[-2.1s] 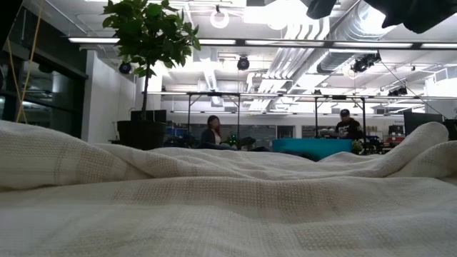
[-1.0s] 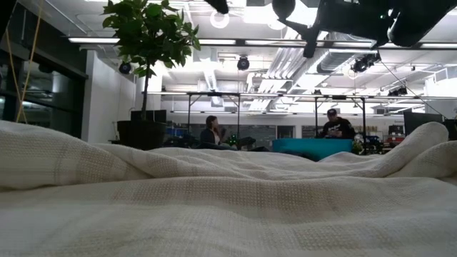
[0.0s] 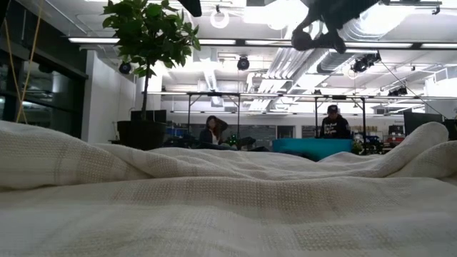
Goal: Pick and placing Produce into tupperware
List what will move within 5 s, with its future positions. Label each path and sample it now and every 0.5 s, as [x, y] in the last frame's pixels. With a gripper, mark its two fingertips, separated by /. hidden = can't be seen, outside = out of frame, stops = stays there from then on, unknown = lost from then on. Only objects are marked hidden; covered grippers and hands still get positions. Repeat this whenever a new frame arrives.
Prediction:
brown kiwi: [301, 41] [298, 71] [298, 89] [307, 97] [311, 109] hidden hidden hidden hidden hidden hidden
robot's left gripper: outside outside outside outside [116, 13]/[123, 0] [109, 41]/[118, 29] [109, 41]/[118, 29] [109, 41]/[118, 30] [108, 41]/[117, 30] [106, 41]/[115, 28] [116, 50]/[107, 34]
robot's right gripper: [292, 33]/[299, 47] [290, 66]/[298, 77] [289, 85]/[299, 95] [296, 95]/[308, 103] [302, 105]/[315, 111] [304, 129]/[317, 133] [307, 136]/[321, 139] [301, 134]/[316, 138] [258, 66]/[265, 82] [260, 42]/[260, 63] [270, 43]/[269, 65]

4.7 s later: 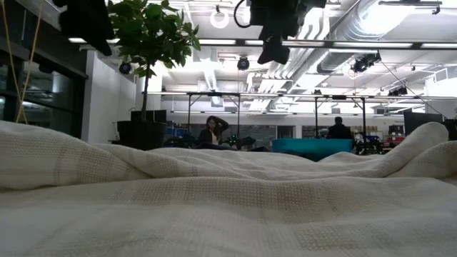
robot's left gripper: [109, 41]/[114, 26] [115, 58]/[100, 46] [135, 62]/[119, 58] [165, 80]/[149, 79] [171, 103]/[152, 103] [174, 111]/[157, 111] [186, 115]/[167, 114] [186, 125]/[168, 124] [183, 135]/[165, 133] [177, 134]/[161, 133] [172, 132]/[156, 131]
robot's right gripper: [262, 41]/[261, 62] [283, 53]/[283, 73] [288, 67]/[288, 81] [298, 64]/[300, 74] [298, 61]/[301, 70] [297, 60]/[301, 71] [297, 60]/[301, 70] [294, 61]/[299, 71] stops

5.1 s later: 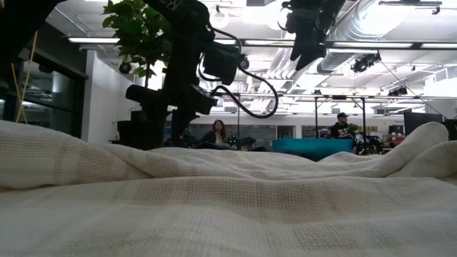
yellow-orange fruit slice: hidden hidden hidden hidden hidden hidden hidden hidden [191, 135] [209, 109] [213, 65]
robot's left gripper: [172, 132]/[156, 131] [178, 135]/[154, 133] [175, 139]/[154, 137] [173, 141]/[153, 138] [171, 146]/[151, 144] [161, 149]/[144, 147] [158, 148]/[147, 147] [154, 148]/[145, 147] [188, 126]/[181, 125] [205, 106]/[202, 104] [212, 61]/[212, 56]
robot's right gripper: [292, 61]/[297, 70] [290, 60]/[295, 70] [289, 60]/[294, 69] [287, 59]/[293, 69] [287, 59]/[293, 69] [284, 58]/[289, 67] [284, 58]/[290, 67] [282, 57]/[288, 66] [280, 56]/[286, 65] [285, 55]/[291, 63] [292, 43]/[298, 53]

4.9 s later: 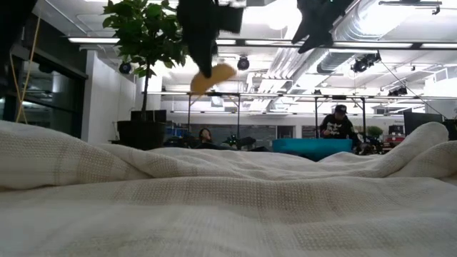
yellow-orange fruit slice: [212, 78] [217, 14] [198, 1] [184, 1] hidden hidden hidden hidden hidden hidden hidden
robot's left gripper: [209, 73]/[208, 70] [216, 11]/[218, 3] outside outside outside outside outside outside outside outside outside
robot's right gripper: [292, 45]/[298, 53] [295, 33]/[298, 48] outside/[289, 15] [282, 2]/[274, 32] outside/[269, 21] outside/[266, 20] outside/[265, 18] outside/[265, 17] outside/[266, 7] outside outside

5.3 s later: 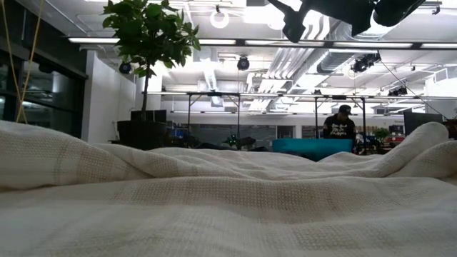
yellow-orange fruit slice: hidden hidden hidden hidden hidden hidden [292, 1] [295, 17] [306, 94] [321, 157] [333, 161]
robot's right gripper: outside outside outside outside outside outside outside outside outside outside [271, 23]/[270, 29]

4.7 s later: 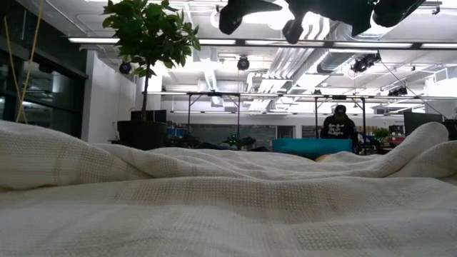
yellow-orange fruit slice: [333, 161] [333, 161] [333, 161] [333, 161] [333, 161] [333, 161] [333, 161] [333, 161] [316, 152] [301, 135] [294, 112]
robot's right gripper: outside [284, 52]/[285, 58] [298, 73]/[309, 88] [309, 112]/[333, 123] [312, 138]/[338, 140] [324, 154]/[352, 154] [332, 164]/[362, 165] [338, 168]/[358, 169] [337, 170]/[351, 170] [290, 137]/[302, 139] [289, 114]/[298, 116]

